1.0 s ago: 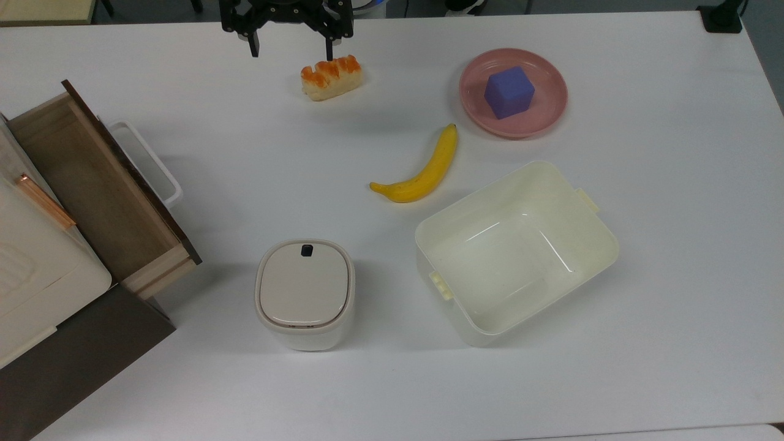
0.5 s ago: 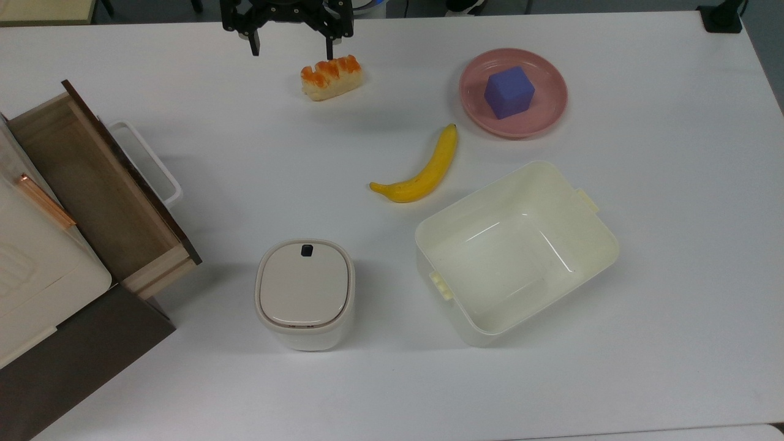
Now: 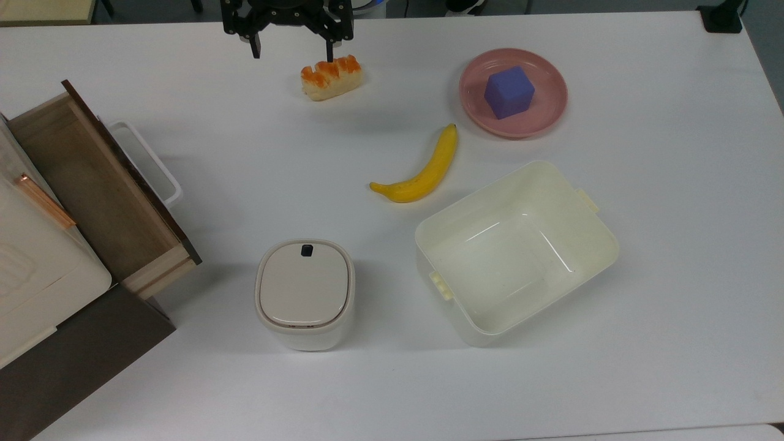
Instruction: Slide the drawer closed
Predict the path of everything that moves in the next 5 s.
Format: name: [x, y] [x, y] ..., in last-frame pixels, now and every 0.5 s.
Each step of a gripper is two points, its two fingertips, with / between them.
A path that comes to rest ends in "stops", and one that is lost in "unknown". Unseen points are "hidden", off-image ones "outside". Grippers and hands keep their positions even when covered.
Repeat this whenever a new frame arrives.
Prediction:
wooden drawer with white handle: [96, 194] [96, 194] [96, 194] [96, 194] [96, 194] [96, 194] [92, 194] [81, 199] [55, 216] [37, 227] [33, 230]
gripper: [260, 52]/[327, 56] [286, 60]/[304, 61] [293, 68]/[300, 68] [273, 85]/[279, 87] [218, 117]/[223, 121] [175, 137]/[178, 141] [163, 148]/[166, 153] [143, 148]/[146, 152] [114, 159]/[117, 164] [87, 171]/[89, 176] [91, 175]/[95, 181]

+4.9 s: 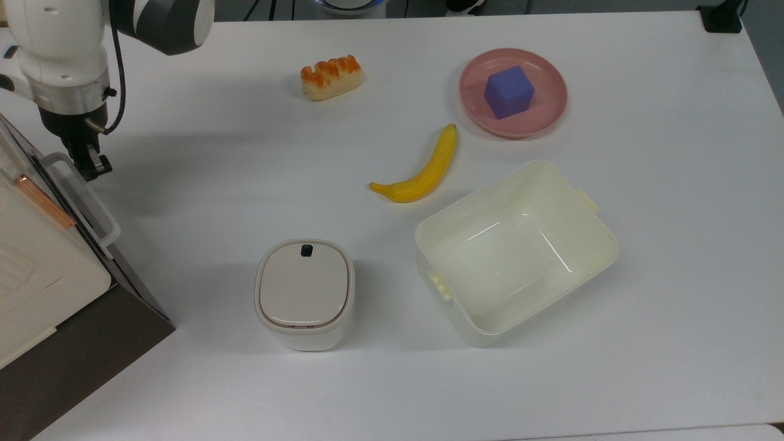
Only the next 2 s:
gripper: [86, 171]/[90, 176] [181, 181]/[187, 185] [285, 135]/[296, 139] [296, 80]/[330, 84] [290, 60]/[358, 67]

